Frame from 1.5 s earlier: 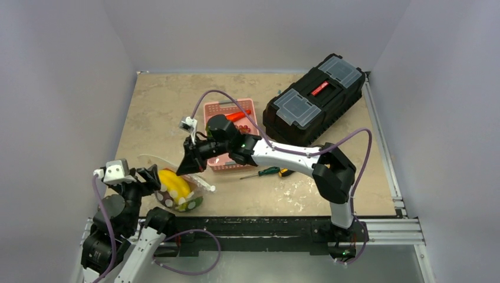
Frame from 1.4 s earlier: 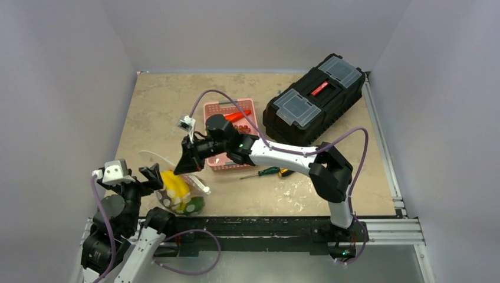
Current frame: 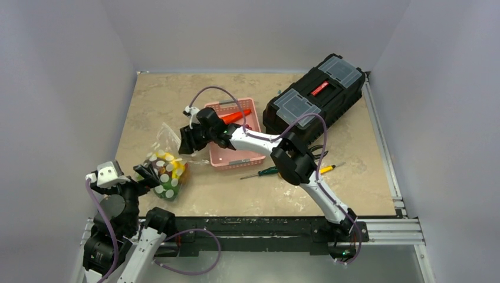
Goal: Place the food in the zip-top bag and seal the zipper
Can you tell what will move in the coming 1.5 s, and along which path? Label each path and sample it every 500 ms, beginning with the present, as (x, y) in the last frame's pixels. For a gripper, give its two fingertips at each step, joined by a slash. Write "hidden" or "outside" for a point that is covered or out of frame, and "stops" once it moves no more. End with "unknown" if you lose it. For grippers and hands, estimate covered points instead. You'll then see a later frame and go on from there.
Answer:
robot's right gripper: (178, 151)/(185, 148) (182, 133)/(195, 122) (243, 131)/(265, 119) (327, 118)/(353, 118)

